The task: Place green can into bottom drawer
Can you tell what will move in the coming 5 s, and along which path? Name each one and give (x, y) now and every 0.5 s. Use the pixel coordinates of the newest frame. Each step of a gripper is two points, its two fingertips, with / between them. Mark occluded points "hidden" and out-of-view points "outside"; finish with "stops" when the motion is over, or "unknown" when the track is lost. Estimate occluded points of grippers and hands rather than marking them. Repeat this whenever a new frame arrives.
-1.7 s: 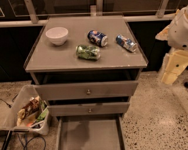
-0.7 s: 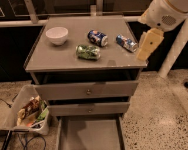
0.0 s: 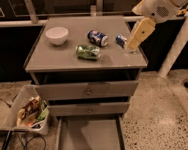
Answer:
green can: (88, 52) (88, 52) (88, 52) (88, 52) (88, 52) (88, 52) (86, 53) (85, 54) (85, 53) (87, 52) (96, 52)
robot gripper: (128, 51)/(126, 45) (110, 56)/(109, 48) (96, 60)/(96, 50) (86, 63)/(87, 52) (81, 65)/(83, 53) (83, 67)/(85, 53) (84, 65)/(87, 51) (84, 61)/(88, 48) (85, 60)/(88, 47) (87, 59)/(90, 46) (97, 59)/(99, 45)

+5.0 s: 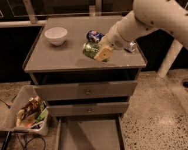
green can: (96, 52) (103, 62) (104, 76) (101, 88) (98, 91) (96, 104) (96, 114) (97, 122) (96, 124) (94, 125) (93, 128)
robot gripper: (97, 59)/(99, 45) (102, 72)/(106, 54) (103, 85)/(107, 68) (100, 95)/(104, 80) (98, 98)/(102, 84) (96, 110)/(99, 97) (96, 120)/(99, 108) (96, 128)/(99, 116) (96, 129)/(99, 118) (94, 130)/(97, 119) (93, 134)/(96, 123)

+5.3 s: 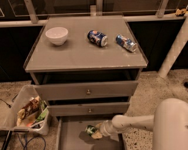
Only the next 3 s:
green can: (93, 131) (95, 134) (96, 136) (95, 138) (95, 138) stops
robot gripper: (93, 137)/(96, 126) (95, 139)/(98, 129) (95, 141)/(99, 131) (95, 143)/(99, 133) stops

